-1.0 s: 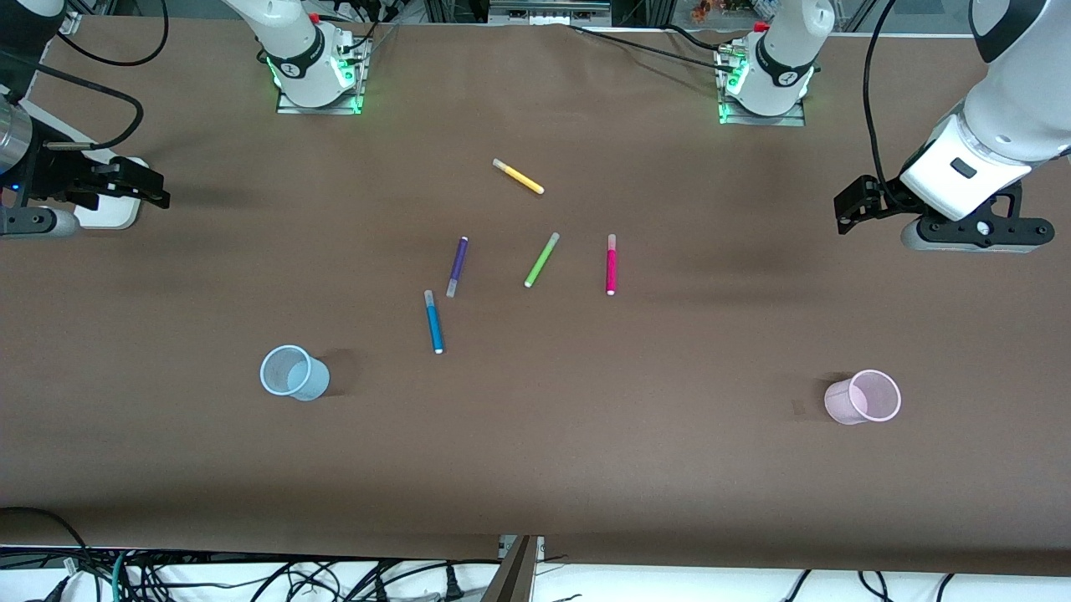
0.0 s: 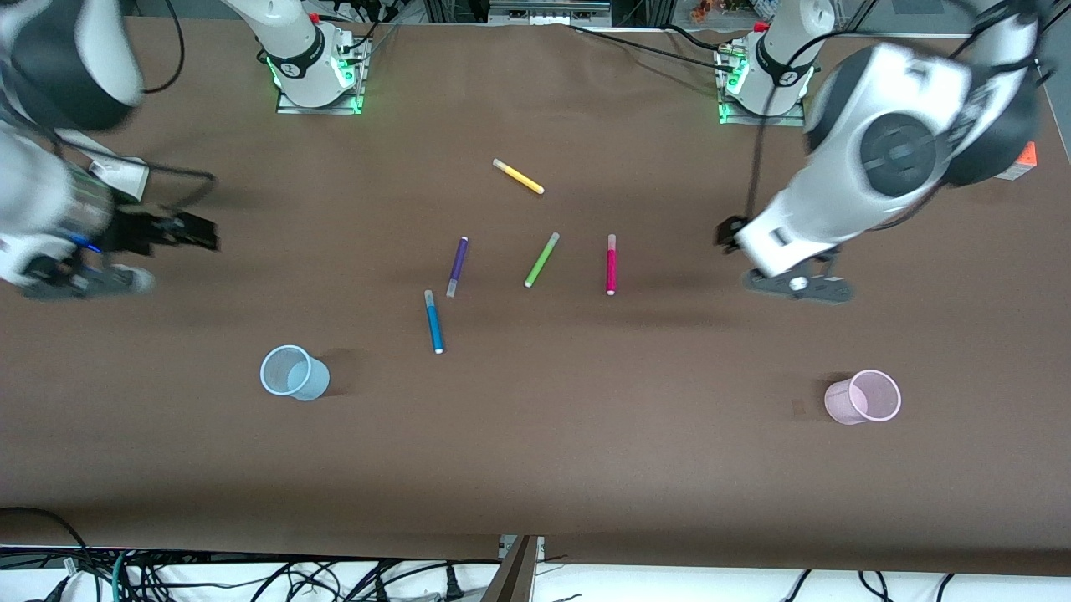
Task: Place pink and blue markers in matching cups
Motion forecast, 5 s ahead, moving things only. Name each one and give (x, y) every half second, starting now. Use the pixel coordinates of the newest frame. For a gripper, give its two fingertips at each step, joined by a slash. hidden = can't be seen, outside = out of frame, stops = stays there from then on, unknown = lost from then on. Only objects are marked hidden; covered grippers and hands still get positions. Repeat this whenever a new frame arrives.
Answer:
blue marker: (433, 321) (433, 321) (433, 321) (432, 323) (430, 328) (427, 332) (348, 345) (265, 355) (205, 360) (234, 370) (273, 371)
pink marker: (611, 264) hidden hidden hidden hidden (666, 279) (776, 308) (870, 338) (913, 361) (924, 385) (880, 393)
robot's left gripper: (732, 247)/(790, 256) (618, 253)/(666, 262) (598, 257)/(641, 265) (596, 257)/(633, 265) (611, 260)/(618, 261) (651, 260)/(660, 263) (791, 299)/(799, 305) (897, 329)/(903, 338) (911, 362)/(914, 372) (926, 386)/(929, 395) (902, 378)/(908, 407)
robot's right gripper: (151, 249)/(212, 244) (309, 311)/(359, 298) (371, 321)/(416, 311) (393, 313)/(434, 304) (412, 309)/(435, 304) (419, 313)/(427, 311) (322, 328)/(330, 323) (223, 343)/(229, 335) (188, 359)/(191, 350) (219, 371)/(221, 362) (236, 382)/(238, 363)

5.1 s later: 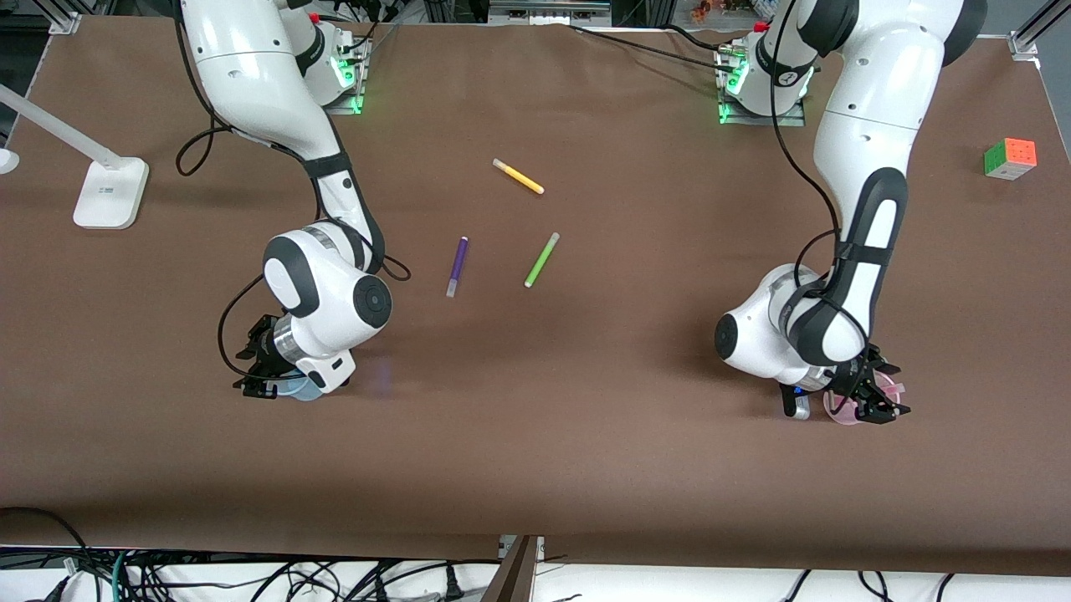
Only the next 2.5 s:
robot's left gripper: (897, 373)/(906, 409) (874, 332)/(911, 374) (812, 317)/(869, 338) (817, 280)/(885, 295) (878, 225)/(950, 234) (872, 212)/(943, 220)
robot's right gripper: (238, 386)/(241, 360) (233, 388)/(266, 344) (186, 351)/(244, 328) (173, 300)/(233, 293) (128, 239)/(189, 237) (92, 190)/(156, 191)

